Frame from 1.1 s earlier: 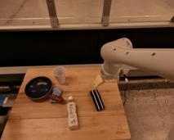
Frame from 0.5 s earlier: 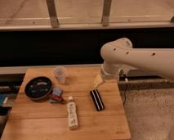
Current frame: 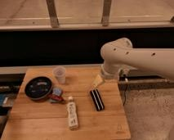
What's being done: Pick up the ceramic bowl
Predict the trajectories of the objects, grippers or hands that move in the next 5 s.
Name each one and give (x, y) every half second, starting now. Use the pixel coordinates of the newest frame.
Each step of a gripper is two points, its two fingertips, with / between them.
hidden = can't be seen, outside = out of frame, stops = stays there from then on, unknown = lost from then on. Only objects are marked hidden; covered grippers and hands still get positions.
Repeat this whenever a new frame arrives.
robot's right gripper: (96, 87)/(114, 80) (96, 87)/(114, 80) (96, 87)/(114, 80) (84, 87)/(101, 79) (62, 85)/(79, 75) (56, 85)/(72, 74) (54, 86)/(70, 75) (44, 88)/(59, 76) (39, 91)/(54, 80) (37, 92)/(51, 82) (41, 92)/(54, 83)

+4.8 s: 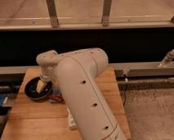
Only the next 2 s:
black ceramic bowl: (39, 89) (39, 89) (38, 92) (37, 96) (36, 98)
robot's right gripper: (39, 93)/(52, 83) (42, 92)/(56, 83) (42, 94)/(53, 87) (45, 92)/(49, 89) (46, 89)/(47, 88)

